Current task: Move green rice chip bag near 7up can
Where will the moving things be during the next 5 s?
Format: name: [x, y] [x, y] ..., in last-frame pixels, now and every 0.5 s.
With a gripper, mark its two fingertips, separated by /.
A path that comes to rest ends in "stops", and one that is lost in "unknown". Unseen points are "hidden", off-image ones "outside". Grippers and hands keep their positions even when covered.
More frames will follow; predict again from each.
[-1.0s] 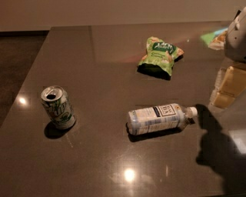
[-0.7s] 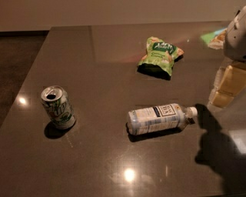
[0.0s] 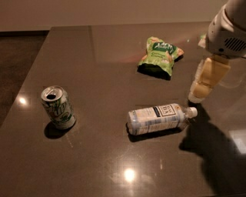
robot gripper: [194, 100]/[200, 43] [178, 91]/[194, 40] [168, 80]/[189, 37] [164, 75]/[187, 35] [162, 73]/[185, 34] [158, 71]/[182, 34] [153, 67]/[177, 34] [150, 67]/[173, 36] [146, 66]/[170, 37] [149, 66]/[167, 41] [153, 64]/[164, 47]

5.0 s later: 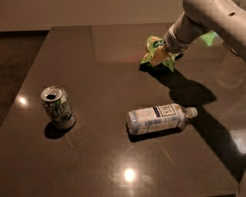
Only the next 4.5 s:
green rice chip bag: [160, 55] [158, 55] [153, 58] [140, 65] [126, 72] [113, 79] [104, 84] [94, 90] [87, 93] [86, 95]
robot gripper: [153, 64]/[164, 47] [154, 63]/[160, 52] [151, 65]/[155, 55] [141, 72]/[145, 62] [129, 78]/[132, 68] [118, 85]/[121, 75] [110, 91]/[112, 80] [102, 97]/[104, 86] [95, 100]/[98, 89] [93, 105]/[97, 84]

